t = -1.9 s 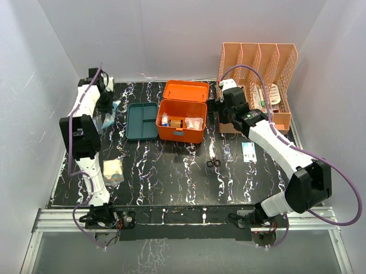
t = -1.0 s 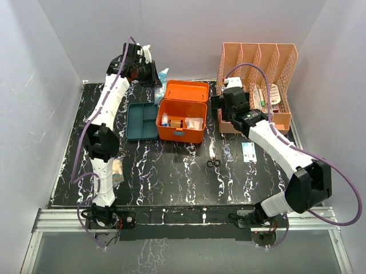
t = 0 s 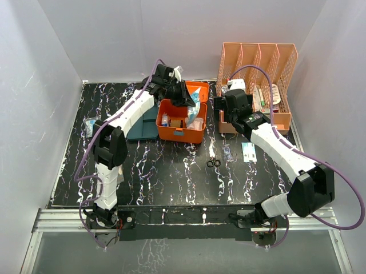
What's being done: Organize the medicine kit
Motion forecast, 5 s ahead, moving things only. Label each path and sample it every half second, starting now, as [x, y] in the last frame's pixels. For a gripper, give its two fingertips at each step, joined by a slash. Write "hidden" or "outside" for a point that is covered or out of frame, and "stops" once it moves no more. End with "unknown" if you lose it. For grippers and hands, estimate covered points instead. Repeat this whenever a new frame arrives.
long light-blue plastic packet: [194, 107] [194, 110] [194, 114] [195, 117] [196, 120] stops
clear bag of blue-white wipes: [93, 127] [93, 127] [93, 127] [93, 127] [93, 127] [93, 127] [93, 127] [93, 127] [93, 128] [93, 127] [102, 101]
robot's left gripper: [194, 105]/[195, 105] [193, 110]/[195, 110] [195, 115]/[196, 114] [191, 125]/[192, 125] [188, 128]/[195, 126] [189, 121]/[196, 120] [117, 95]/[127, 92] [90, 121]/[101, 117] [86, 128]/[98, 125] [90, 130]/[93, 130] [96, 110]/[97, 110]

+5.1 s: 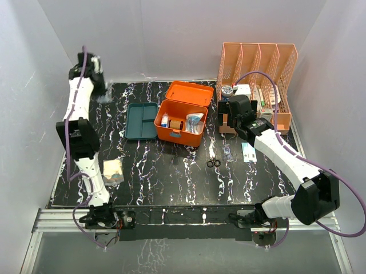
clear bag of blue-white wipes: [104, 94] [142, 105] [180, 115] [182, 116] [181, 120] [179, 122] stops
robot's left gripper: [104, 95]/[105, 95] [168, 94]/[169, 94] [175, 118]/[176, 118] [179, 117]/[181, 117] [179, 126]/[180, 126] [175, 126]/[180, 126] [169, 115]/[175, 116] [114, 133]/[121, 133] [113, 154]/[121, 153] [113, 165]/[122, 161] [113, 167]/[119, 165]

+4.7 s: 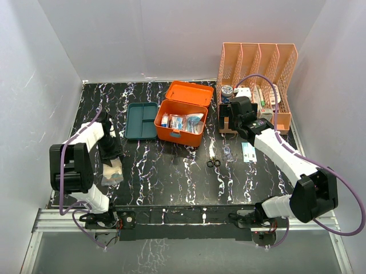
clear bag of beige gloves: [113, 172] [113, 169] [113, 137] [146, 106] [164, 108] [172, 119] stops
robot's left gripper: [112, 165]/[121, 163] [115, 166]/[116, 166] [114, 138]/[114, 138] [150, 95]/[150, 95] [170, 95]/[170, 95] [176, 116]/[176, 116] [174, 113]/[180, 114] [147, 92]/[154, 93] [133, 104]/[142, 104] [136, 117]/[144, 116] [139, 120]/[142, 120]

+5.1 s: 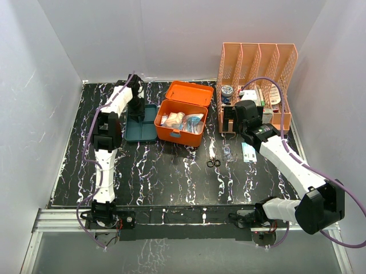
teal divided tray: [141, 123] [142, 125] [142, 127] [145, 134] [152, 147] [160, 160] [164, 169] stops
robot's left gripper: [139, 122]/[142, 122] [139, 121]/[140, 121] [134, 105]/[134, 105] [160, 141]/[161, 142] [164, 161]/[164, 162] [169, 164]/[169, 164] [167, 171]/[167, 171] [167, 171]/[167, 175] [170, 162]/[170, 174] [171, 147]/[175, 159] [157, 124]/[167, 130]
robot's right gripper: [227, 123]/[250, 123] [228, 122]/[250, 123] [227, 122]/[249, 122] [231, 122]/[254, 122] [236, 123]/[260, 125] [234, 136]/[257, 136] [227, 142]/[247, 142] [224, 144]/[243, 144] [223, 144]/[243, 144] [220, 146]/[235, 145] [215, 151]/[227, 149]

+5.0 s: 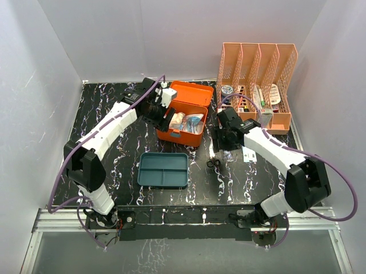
black-handled scissors: [213, 158] [213, 158] [213, 158] [213, 158] [213, 158] [214, 159] [215, 162] [216, 163] [217, 165] [219, 166] [211, 158]
robot's left gripper: [157, 124]/[167, 130] [153, 119]/[164, 124] [148, 118]/[159, 123] [147, 119]/[158, 123] [147, 120]/[158, 124] [146, 120]/[157, 124] [146, 120]/[157, 124] [146, 123]/[157, 127] [145, 123]/[156, 128] [145, 123]/[156, 128] [142, 122]/[155, 127]
robot's right gripper: [215, 151]/[227, 149] [209, 154]/[220, 152] [208, 157]/[217, 155] [209, 157]/[217, 155] [208, 157]/[216, 156] [211, 161]/[219, 160] [212, 164]/[219, 163] [213, 166]/[219, 165] [214, 167]/[219, 166] [218, 170]/[223, 169] [216, 159]/[221, 158]

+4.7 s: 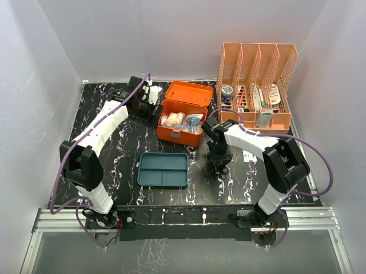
black-handled scissors: [220, 164] [204, 153] [188, 141] [171, 143] [162, 154] [161, 159] [162, 161] [165, 162] [166, 163] stops
robot's left gripper: [144, 122]/[156, 128] [137, 121]/[152, 125] [120, 121]/[139, 122] [110, 127]/[130, 125] [105, 131]/[124, 127] [104, 133]/[123, 129] [104, 133]/[123, 130] stops
robot's right gripper: [218, 167]/[223, 165] [215, 153]/[220, 152] [195, 128]/[200, 127] [166, 143]/[169, 140] [161, 157]/[163, 152] [162, 163]/[163, 158] [162, 163]/[162, 158] [167, 163]/[167, 159] [170, 167]/[170, 162] [170, 168]/[171, 161] [164, 155]/[165, 145]

